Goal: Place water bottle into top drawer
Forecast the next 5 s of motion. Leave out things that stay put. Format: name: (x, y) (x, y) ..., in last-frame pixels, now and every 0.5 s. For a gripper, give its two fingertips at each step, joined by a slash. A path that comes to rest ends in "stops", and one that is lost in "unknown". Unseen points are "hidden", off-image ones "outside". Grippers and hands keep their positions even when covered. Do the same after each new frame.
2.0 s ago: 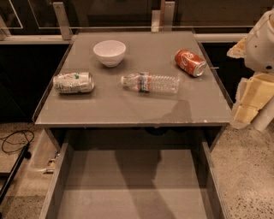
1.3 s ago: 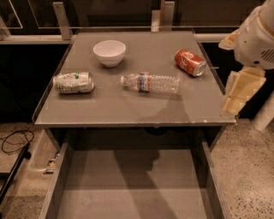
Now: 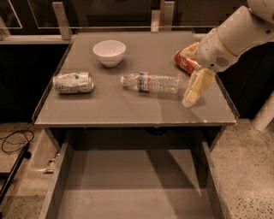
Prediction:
clear plastic water bottle: (151, 83) (151, 83) (151, 83) (151, 83) (151, 83) (151, 83) (151, 83) (151, 82) (150, 82) (149, 81) (150, 77)
robot gripper: (181, 53)/(186, 105) (174, 58)/(178, 105) (171, 60)/(173, 104) (168, 60)/(169, 102) (167, 62)/(167, 103) (164, 71)/(163, 96) (163, 74)/(162, 93) (163, 74)/(162, 92) (163, 73)/(161, 91) (162, 72)/(161, 91) (163, 67)/(163, 86)

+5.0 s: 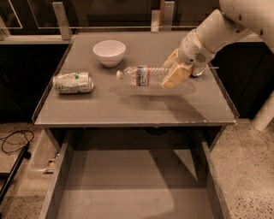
clear plastic water bottle: (150, 77) (162, 79) (178, 90) (190, 117) (194, 143) (187, 161) (172, 168) (159, 168) (152, 168) (146, 171) (141, 177)
robot gripper: (163, 67)/(163, 86) (176, 68)/(176, 90) (192, 77)/(194, 103) (205, 104)/(205, 132) (206, 133)/(207, 160) (200, 151)/(200, 178) (185, 158)/(185, 183) (173, 160)/(171, 182) (166, 161)/(162, 182) (160, 165)/(155, 185) (155, 171)/(150, 191)

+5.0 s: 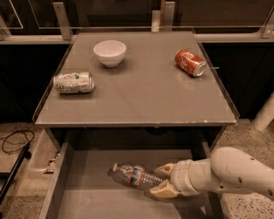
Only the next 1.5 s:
robot gripper: (155, 171)/(150, 191) (155, 171)/(150, 191) (157, 167)/(151, 196) (160, 160)/(151, 204)

